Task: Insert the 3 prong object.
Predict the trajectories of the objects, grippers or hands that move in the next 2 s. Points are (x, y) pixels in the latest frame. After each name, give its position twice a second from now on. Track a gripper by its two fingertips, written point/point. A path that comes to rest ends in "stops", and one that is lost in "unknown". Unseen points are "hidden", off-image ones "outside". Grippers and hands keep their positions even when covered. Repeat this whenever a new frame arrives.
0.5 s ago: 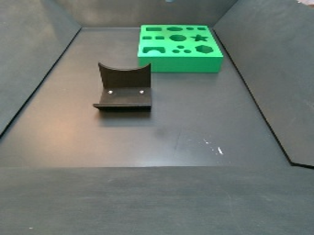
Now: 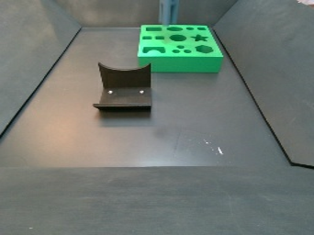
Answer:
blue three-prong peg: (168, 11) (173, 19) (177, 21) (182, 23) (182, 25)
robot gripper: outside outside outside (195, 8)/(173, 6) (194, 16)/(173, 13)

